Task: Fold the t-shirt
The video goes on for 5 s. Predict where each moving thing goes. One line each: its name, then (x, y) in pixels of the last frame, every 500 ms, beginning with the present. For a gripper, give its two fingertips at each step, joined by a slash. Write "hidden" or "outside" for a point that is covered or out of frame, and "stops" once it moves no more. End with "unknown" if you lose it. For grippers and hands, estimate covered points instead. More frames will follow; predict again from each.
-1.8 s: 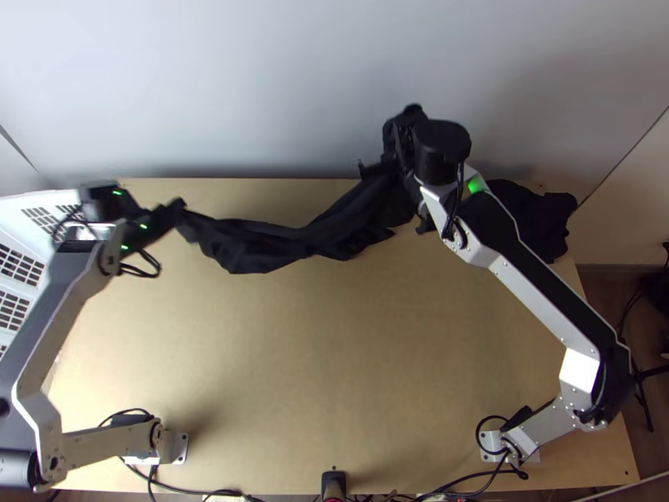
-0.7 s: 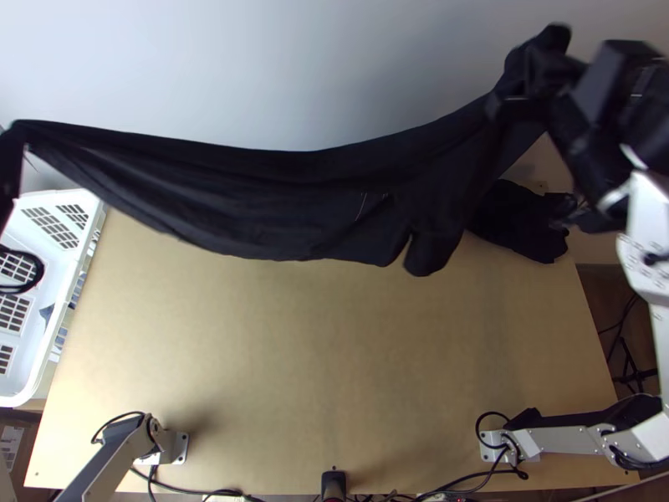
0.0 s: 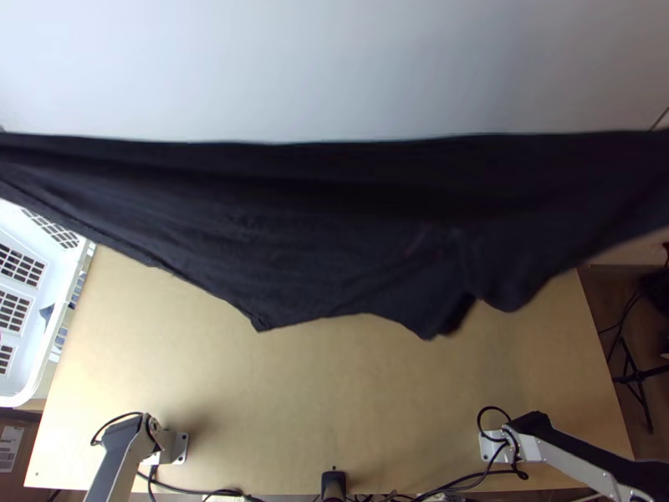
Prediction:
black t-shirt: (337, 219) (353, 317) (326, 316) (316, 305) (312, 293) (314, 281) stops
robot's left gripper: outside outside outside (103, 215)/(103, 215) (163, 207)/(163, 207) (175, 195)/(175, 195) (157, 208)/(181, 194) (171, 251)/(197, 236) (204, 312)/(234, 308) (199, 346)/(230, 353) (206, 374)/(237, 384)
robot's right gripper: outside outside (603, 170)/(603, 170) (480, 205)/(480, 205) (449, 190)/(449, 190) (436, 167)/(438, 167) (430, 167)/(463, 170) (447, 209)/(482, 212) (452, 226)/(486, 227) (452, 224)/(486, 225) (451, 220)/(485, 221)

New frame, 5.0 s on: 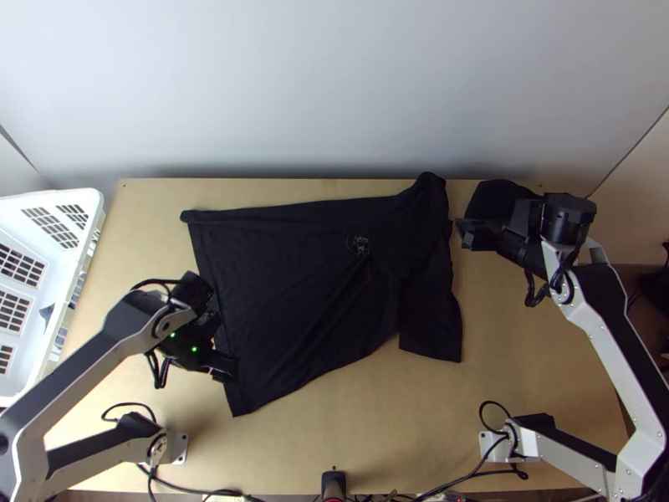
black t-shirt: (316, 285) (316, 285) (318, 283) (324, 277) (330, 271) (330, 267) (329, 263) stops
robot's left gripper: (206, 374)/(237, 384) (215, 387)/(245, 394) (221, 381)/(249, 385) (247, 378)/(249, 378) (219, 326)/(219, 326) (185, 295)/(185, 295) (179, 281)/(179, 281) (176, 262)/(176, 262) (177, 281)/(196, 270) (158, 279)/(177, 257) (163, 237)/(180, 215)
robot's right gripper: (451, 220)/(485, 221) (445, 206)/(479, 208) (445, 184)/(478, 188) (442, 178)/(474, 183) (441, 177)/(473, 181) (429, 203)/(459, 205) (432, 274)/(454, 275) (436, 298)/(453, 297) (430, 274)/(447, 271) (430, 247)/(448, 244) (429, 236)/(447, 233)

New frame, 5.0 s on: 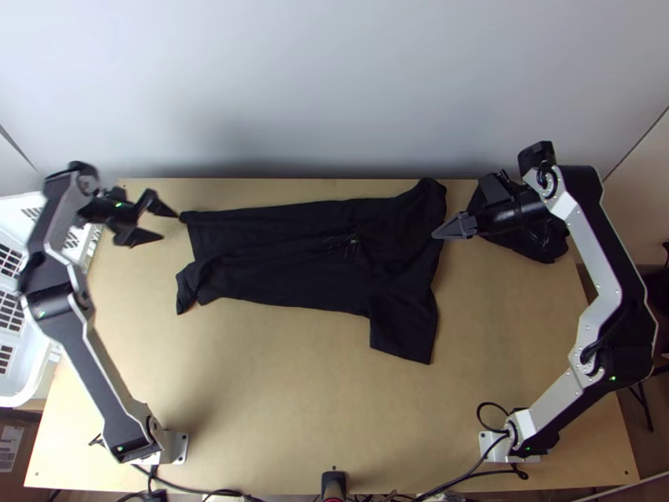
robot's left gripper: (163, 237)/(180, 215) (189, 218)/(208, 200) (186, 218)/(201, 206) (187, 217)/(190, 215) (187, 217)/(201, 208) (201, 217)/(204, 216) (196, 211)/(196, 211) (200, 210)/(200, 210) (204, 208)/(204, 208) (203, 208)/(203, 208) (204, 216)/(204, 216)
robot's right gripper: (429, 236)/(447, 233) (426, 234)/(445, 233) (424, 235)/(443, 234) (423, 237)/(443, 236) (424, 236)/(443, 235) (425, 234)/(444, 233) (425, 236)/(444, 236) (406, 250)/(425, 254) (405, 254)/(425, 258) (400, 237)/(421, 242) (407, 240)/(409, 240)

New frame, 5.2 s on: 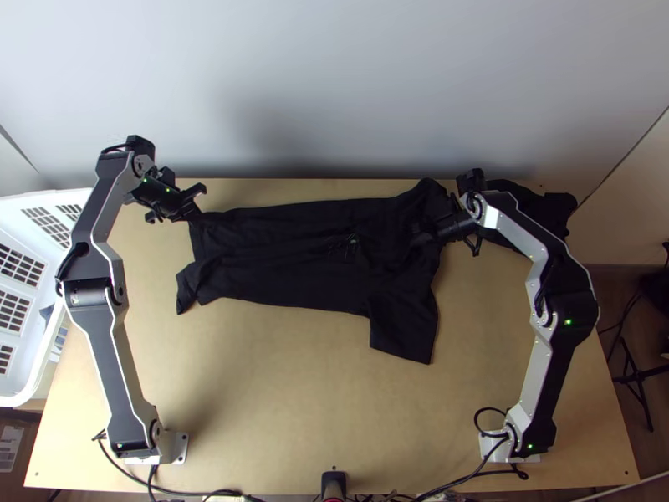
robot's left gripper: (202, 218)/(202, 218) (197, 216)/(197, 216) (194, 215)/(194, 215) (195, 243)/(195, 243) (195, 257)/(195, 257) (187, 262)/(211, 248) (179, 288)/(204, 275) (180, 307)/(205, 295) (174, 307)/(199, 296) (171, 309)/(198, 301) (194, 301)/(195, 301)
robot's right gripper: (411, 243)/(412, 243) (430, 215)/(430, 215) (431, 209)/(431, 209) (436, 241)/(436, 241) (445, 264)/(445, 264) (427, 254)/(449, 257) (423, 302)/(449, 300) (422, 335)/(445, 328) (421, 336)/(444, 331) (419, 346)/(440, 342) (418, 344)/(421, 343)

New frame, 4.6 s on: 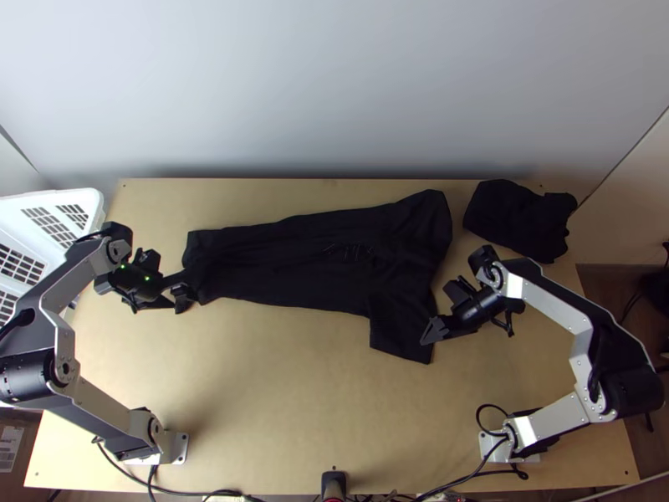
black t-shirt: (333, 267) (333, 265) (331, 260) (316, 244) (313, 240) (314, 240) (314, 240) (314, 240) (314, 240) (310, 240) (295, 244)
robot's left gripper: (173, 307)/(198, 299) (195, 301)/(195, 301) (186, 288)/(186, 288) (186, 257)/(186, 257) (189, 239)/(189, 239) (196, 242)/(196, 242) (183, 239)/(202, 217) (183, 270)/(201, 249) (184, 272)/(200, 252) (196, 260)/(211, 243) (190, 254)/(191, 254)
robot's right gripper: (419, 344)/(438, 341) (418, 343)/(419, 342) (430, 287)/(430, 287) (449, 210)/(449, 210) (461, 186)/(461, 186) (435, 211)/(435, 211) (429, 190)/(454, 201) (438, 187)/(466, 199) (436, 177)/(464, 190) (435, 188)/(462, 202) (435, 194)/(462, 208)

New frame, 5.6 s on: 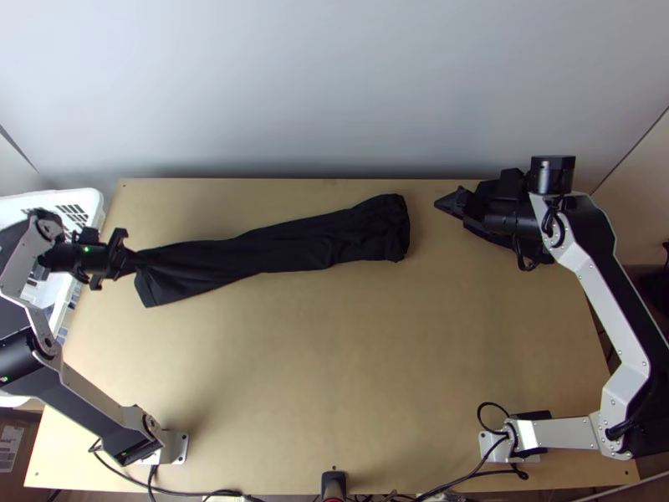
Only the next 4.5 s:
black t-shirt: (276, 249) (292, 246) (321, 237) (337, 235) (351, 233) (355, 233) (355, 233) (355, 233) (353, 233) (346, 237)
robot's left gripper: (152, 263)/(153, 263) (194, 238)/(195, 238) (280, 219)/(280, 219) (351, 209)/(351, 209) (392, 208)/(404, 201) (385, 190)/(407, 173) (302, 179)/(329, 163) (199, 224)/(229, 211) (148, 248)/(178, 231) (147, 268)/(176, 250)
robot's right gripper: (431, 203)/(457, 217) (431, 217)/(458, 230) (434, 243)/(460, 254) (431, 266)/(456, 278) (427, 279)/(451, 290) (424, 282)/(448, 291) (425, 255)/(447, 268) (408, 224)/(429, 236) (373, 223)/(394, 232) (357, 242)/(368, 245)

